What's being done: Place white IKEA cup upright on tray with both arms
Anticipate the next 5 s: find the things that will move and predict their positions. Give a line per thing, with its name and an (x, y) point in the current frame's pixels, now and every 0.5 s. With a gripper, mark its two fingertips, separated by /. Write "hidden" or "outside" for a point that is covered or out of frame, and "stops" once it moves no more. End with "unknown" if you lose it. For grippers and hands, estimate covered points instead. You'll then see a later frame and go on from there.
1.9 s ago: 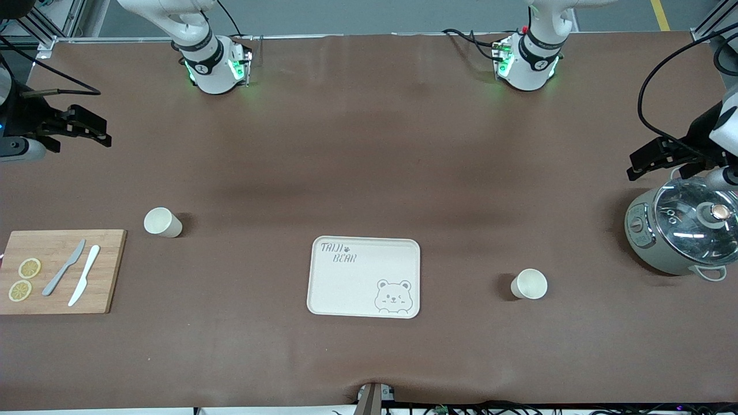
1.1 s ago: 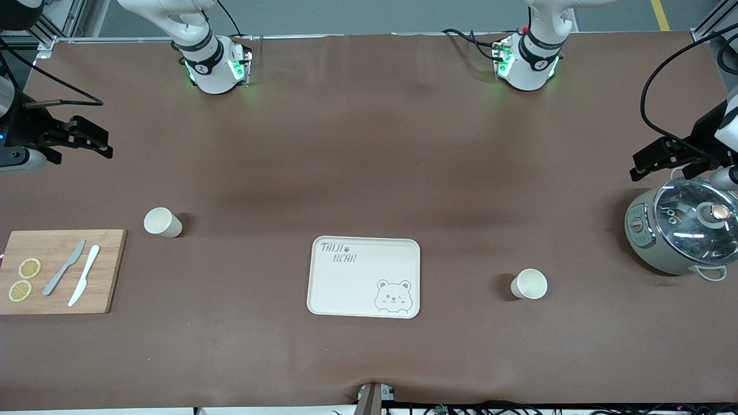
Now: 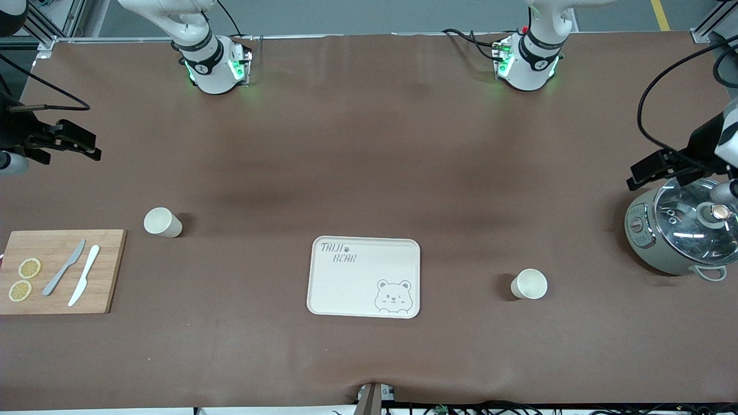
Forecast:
robot's left gripper: (630, 187)/(676, 183) (581, 235)/(623, 230) (570, 264)/(610, 259) (555, 278)/(594, 276) (543, 291)/(579, 289) (538, 295)/(573, 294) (533, 297)/(566, 295) (530, 291)/(562, 289) stops
robot's right gripper: (52, 160)/(99, 156) (54, 165)/(101, 161) (76, 168)/(122, 161) (111, 163)/(154, 154) (83, 173)/(129, 168) (49, 194)/(97, 191) (50, 196)/(98, 193) (50, 211)/(96, 210) (57, 209)/(101, 207) (61, 206)/(104, 205) (65, 200)/(109, 198)

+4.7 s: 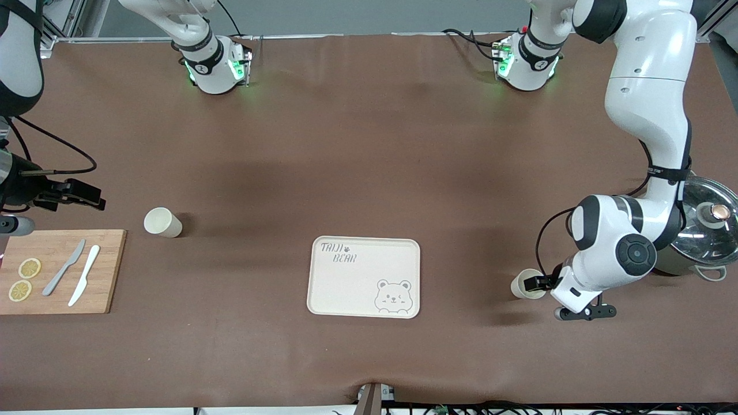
white cup: (528, 285) (528, 285) (528, 285) (528, 286) (529, 290) (533, 292) (552, 264) (532, 244) (491, 240) (438, 242) (413, 252)
robot's left gripper: (530, 288)/(562, 286) (527, 290)/(558, 287) (527, 291)/(559, 288) (536, 292)/(547, 291) (537, 291)/(539, 291) (542, 294)/(543, 294) (562, 265)/(563, 265) (543, 245)/(545, 245) (502, 240)/(503, 239) (446, 242)/(447, 242) (415, 254)/(416, 253)
robot's right gripper: (59, 207)/(102, 206) (65, 193)/(109, 191) (63, 190)/(106, 188) (68, 194)/(111, 192) (64, 196)/(107, 196) (70, 198)/(112, 198) (72, 192)/(113, 195) (77, 187)/(115, 192) (80, 187)/(115, 193) (85, 195)/(118, 203) (95, 200)/(126, 210)

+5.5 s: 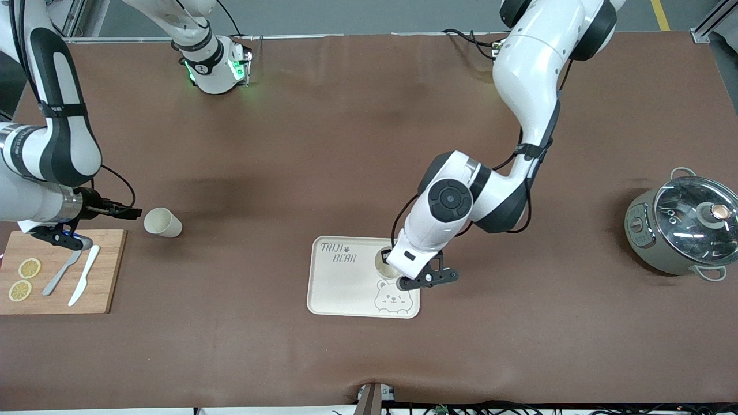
white cup: (163, 222) (163, 222) (163, 222) (163, 222) (163, 222) (163, 222) (165, 224) (169, 224) (176, 225) (192, 231) (220, 238)
robot's left gripper: (399, 264)/(401, 263) (393, 269)/(395, 269) (394, 271)/(395, 271) (396, 273)/(397, 273) (396, 274)/(397, 274) (396, 275)/(400, 275) (386, 279)/(411, 275) (382, 282)/(414, 277) (407, 267)/(444, 261) (490, 245)/(534, 242) (566, 248)/(611, 248)
robot's right gripper: (108, 203)/(138, 212) (114, 209)/(143, 218) (122, 209)/(150, 218) (130, 208)/(157, 216) (136, 211)/(158, 218) (146, 216)/(155, 219) (151, 218)/(153, 219) (158, 220)/(159, 221) (162, 221)/(163, 222) (182, 227)/(183, 227) (212, 231)/(213, 232)

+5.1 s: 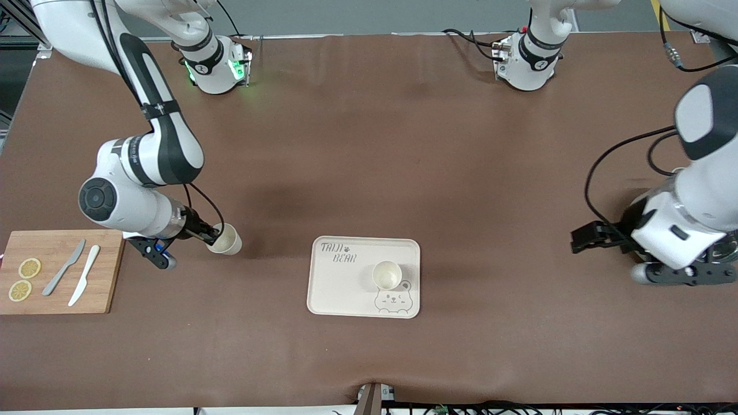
white cup: (224, 239) (255, 245) (286, 251) (309, 257) (323, 262) stops
robot's left gripper: (575, 249)/(620, 249) (621, 253)/(667, 253) (623, 253)/(669, 254) (638, 242)/(686, 241) (628, 208)/(675, 207) (628, 201)/(675, 200) stops
robot's right gripper: (215, 231)/(215, 232) (249, 235)/(249, 236) (289, 242)/(289, 243) (308, 249)/(309, 250) (318, 252)/(319, 253) (311, 243)/(321, 263) (309, 243)/(322, 270) (295, 241)/(312, 269) (278, 235)/(297, 264) (243, 228)/(264, 258) (194, 218)/(220, 246)

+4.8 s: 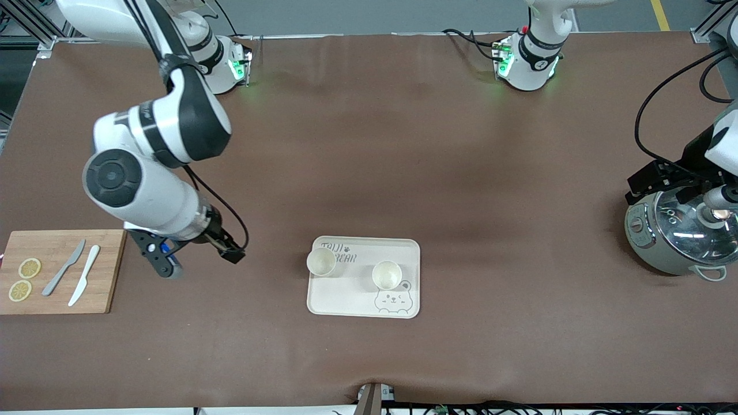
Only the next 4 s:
robot's right gripper: (217, 223)/(241, 252) (173, 211)/(203, 236) (135, 197)/(172, 215) (111, 186)/(151, 198) (81, 171)/(124, 177) (53, 157)/(97, 162) (39, 144)/(83, 149) stops

